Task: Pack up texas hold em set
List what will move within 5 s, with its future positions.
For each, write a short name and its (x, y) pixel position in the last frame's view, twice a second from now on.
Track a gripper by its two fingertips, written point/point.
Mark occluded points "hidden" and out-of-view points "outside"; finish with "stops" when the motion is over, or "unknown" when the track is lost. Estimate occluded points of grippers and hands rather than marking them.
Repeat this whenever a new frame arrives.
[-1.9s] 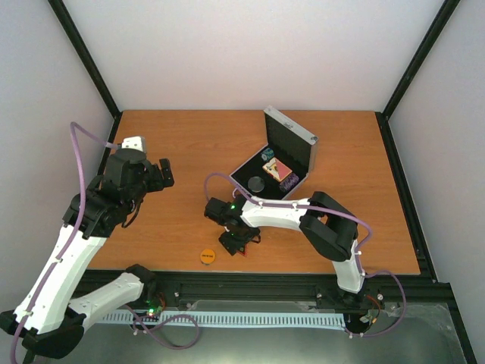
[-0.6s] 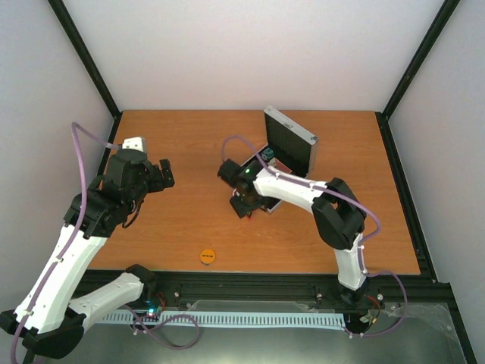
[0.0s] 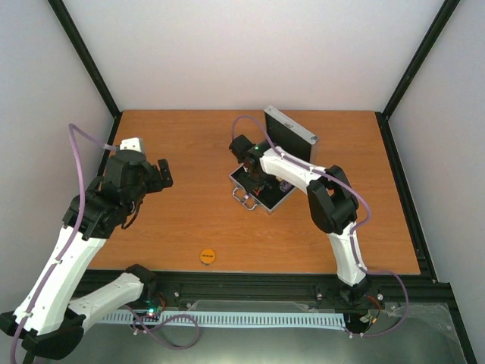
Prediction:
robot's left gripper: (132, 169)/(167, 163) (135, 169)/(169, 163) (137, 169)/(171, 163) (138, 168)/(172, 162) (139, 168)/(173, 161) (139, 168)/(173, 162) (139, 168)/(173, 162) (138, 168)/(172, 161) (136, 164)/(170, 157) (97, 153)/(133, 139) (90, 162)/(127, 149)
robot's right gripper: (250, 188)/(264, 179) (254, 183)/(268, 174) (254, 185)/(268, 177) (253, 186)/(270, 176) (244, 183)/(261, 174) (236, 185)/(253, 177) (238, 188)/(256, 180) (238, 186)/(258, 177) (224, 187)/(245, 174) (204, 232)/(222, 213) (197, 267)/(215, 247)

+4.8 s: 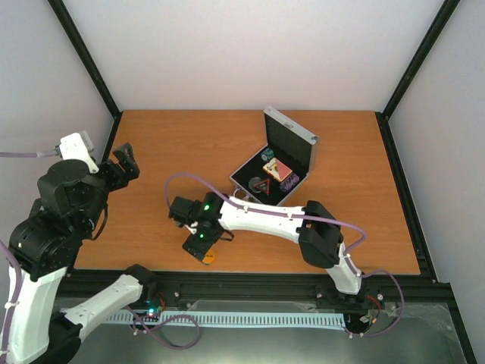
orange round blind button: (208, 256) (208, 256) (208, 256) hidden hidden hidden hidden (261, 171) (267, 171) (272, 170) (271, 168)
robot's left gripper: (94, 157)/(130, 144) (90, 164)/(126, 152) (91, 164)/(128, 152) (96, 166)/(132, 155) (96, 166)/(132, 155) (95, 167)/(131, 155) (102, 165)/(139, 154) (106, 165)/(142, 154) (109, 163)/(145, 152) stops
robot's right gripper: (196, 254)/(213, 233) (198, 270)/(215, 251) (197, 267)/(213, 248) (204, 262)/(214, 250) (211, 246)/(221, 236) (224, 198)/(236, 190) (248, 175)/(259, 169) (255, 173)/(266, 167) (265, 173)/(278, 167) (264, 172)/(284, 162) (238, 180)/(258, 168)

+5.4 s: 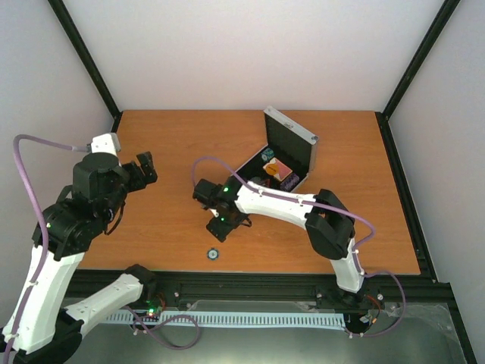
robot's left gripper: (115, 163)/(151, 153) (117, 163)/(152, 154) (116, 164)/(152, 155) (115, 164)/(150, 156) (113, 166)/(149, 157) (111, 167)/(147, 159) (111, 168)/(147, 159) (109, 170)/(145, 161) stops
robot's right gripper: (219, 236)/(236, 219) (204, 257)/(221, 239) (205, 261)/(221, 245) (211, 256)/(217, 251) (212, 255)/(222, 244) (208, 254)/(218, 243) (206, 261)/(220, 246) (211, 257)/(218, 250) (210, 256)/(223, 241) (197, 258)/(217, 236) (205, 268)/(222, 249)

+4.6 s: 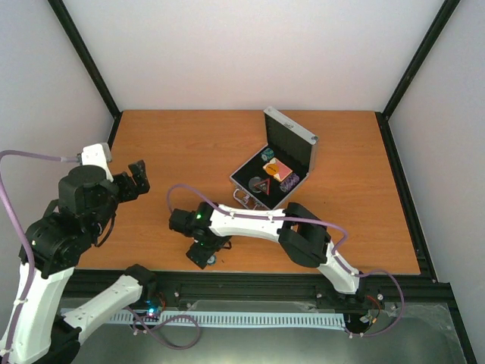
blue-green poker chip: (210, 259) (210, 259) hidden hidden hidden hidden (231, 224) (228, 229) hidden hidden (228, 229)
robot's right gripper: (201, 264)/(220, 243) (205, 268)/(221, 250) (210, 262)/(220, 251) (212, 259)/(220, 251) (219, 241)/(227, 233) (226, 218)/(234, 212) (231, 202)/(239, 197) (221, 229)/(241, 215) (219, 241)/(239, 227) (221, 238)/(235, 228) (222, 235)/(237, 225)

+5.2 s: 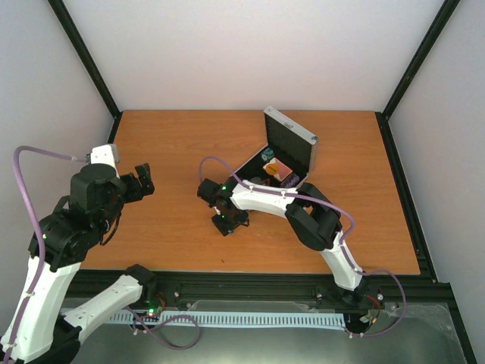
blue-green poker chip: (228, 229) (228, 229) (229, 228) (229, 228) (232, 226) hidden hidden (204, 232) (204, 232) (204, 232) hidden
robot's left gripper: (113, 173)/(149, 165) (112, 173)/(148, 165) (117, 181)/(152, 173) (117, 182)/(152, 173) (116, 181)/(151, 172) (116, 181)/(151, 172) (118, 180)/(153, 172) (118, 180)/(153, 172) (113, 168)/(149, 159) stops
robot's right gripper: (224, 233)/(235, 225) (225, 232)/(234, 226) (223, 227)/(236, 219) (219, 233)/(239, 220) (224, 231)/(236, 223) (220, 236)/(236, 225) (228, 232)/(235, 227) (230, 231)/(241, 224) (203, 228)/(220, 216) (195, 237)/(212, 225) (199, 238)/(210, 230)

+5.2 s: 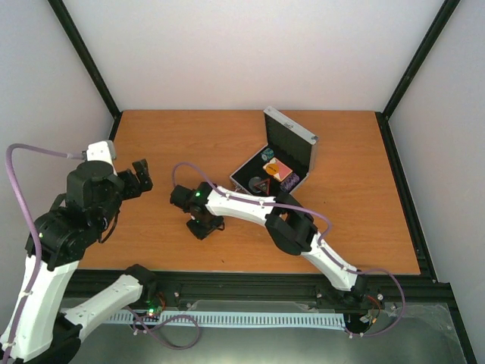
robot's left gripper: (110, 170)/(146, 161) (110, 172)/(146, 163) (156, 179)/(187, 180) (182, 210)/(205, 211) (187, 226)/(210, 228) (192, 228)/(214, 231) (195, 229)/(216, 232) (191, 233)/(210, 236) (195, 233)/(211, 236) stops
robot's right gripper: (202, 237)/(210, 231) (210, 234)/(221, 226) (233, 208)/(259, 195) (275, 189)/(303, 183) (273, 188)/(301, 181) (271, 187)/(298, 179) (271, 187)/(299, 180) (270, 189)/(297, 182) stops

